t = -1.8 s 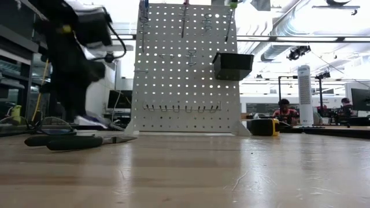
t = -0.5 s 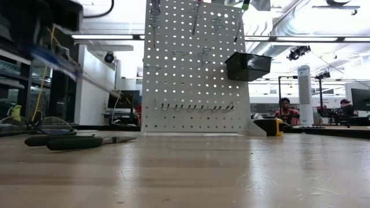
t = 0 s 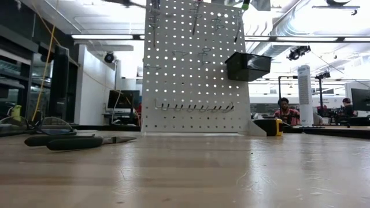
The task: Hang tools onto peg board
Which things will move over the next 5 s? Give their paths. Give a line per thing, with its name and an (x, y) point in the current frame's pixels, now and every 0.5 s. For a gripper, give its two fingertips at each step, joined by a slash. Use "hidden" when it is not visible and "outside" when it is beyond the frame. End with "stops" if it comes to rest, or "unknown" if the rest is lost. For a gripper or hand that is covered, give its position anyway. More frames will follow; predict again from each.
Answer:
robot's left gripper: outside outside outside outside outside outside outside (141, 4)/outside (140, 25)/(149, 14) (135, 25)/(143, 15) (136, 30)/(145, 21)

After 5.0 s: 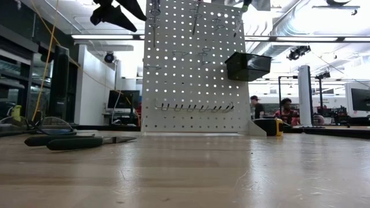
blue and clear screwdriver: hidden hidden (220, 2) (218, 4) (218, 8) (219, 11) stops
robot's left gripper: (136, 30)/(145, 21) (135, 31)/(143, 22) (135, 31)/(143, 23) (135, 31)/(143, 23) (135, 31)/(143, 23) (135, 31)/(143, 23) (136, 30)/(142, 19) (114, 37)/(117, 24) (62, 91)/(68, 85) (93, 134)/(114, 130) (95, 161)/(109, 162)

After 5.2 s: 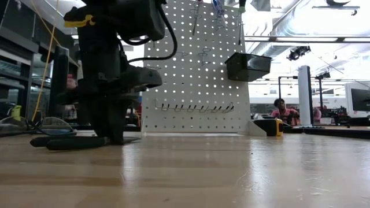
dark green needle-nose pliers: (82, 142) (69, 109) (95, 77) hidden (188, 1) (192, 6) (193, 8) (199, 14) (205, 20) (211, 24) (195, 12)
robot's left gripper: (99, 159)/(104, 159) (94, 107)/(97, 108) (138, 36)/(140, 32) outside outside (191, 9)/(192, 3) (191, 9)/(193, 4) (197, 14)/(199, 9) (193, 26)/(199, 11) (144, 14)/outside outside
robot's right gripper: outside outside outside outside outside (205, 15)/(199, 13) (202, 22)/(195, 20) (199, 24)/(197, 23) (213, 23)/(213, 24) (238, 37)/(237, 37) (213, 20)/(212, 21)

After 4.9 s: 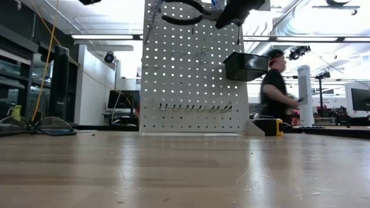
dark green needle-nose pliers: (195, 12) hidden hidden hidden hidden hidden hidden (138, 28) (148, 35) (149, 47) (150, 60)
robot's left gripper: outside outside outside outside outside outside outside (142, 30)/(143, 29) (154, 36)/(154, 36) (157, 51)/(158, 51) (156, 51)/(160, 48)
robot's right gripper: (218, 27)/(218, 27) outside outside outside outside outside outside outside outside stops

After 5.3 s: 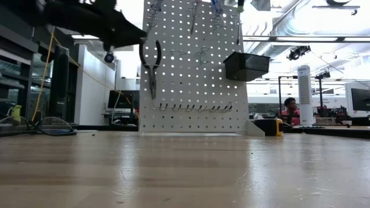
red-handled screwdriver: hidden hidden hidden hidden hidden hidden hidden (67, 134) (102, 138) (108, 142) (108, 142)
safety glasses: (37, 127) (37, 127) (37, 127) (37, 127) (39, 127) (42, 127) (46, 127) (50, 127) stops
robot's left gripper: (145, 40)/(147, 34) (95, 39)/(88, 21) outside outside outside outside outside (72, 38)/(72, 38) (95, 43)/(96, 43) (96, 101)/(108, 92) (85, 133)/(114, 127)

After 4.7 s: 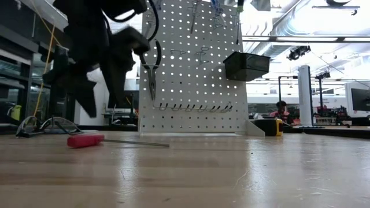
red-handled screwdriver: (108, 142) (108, 142) (106, 134) (109, 97) (125, 29) (155, 9) hidden hidden hidden hidden (228, 2)
robot's left gripper: (96, 115)/(118, 106) (75, 149)/(107, 145) (82, 158)/(93, 157) (104, 108)/(112, 105) (125, 39)/(129, 33) (167, 1)/outside outside outside outside outside (125, 10)/outside
robot's right gripper: outside outside outside outside outside outside outside outside outside outside (238, 8)/(238, 8)

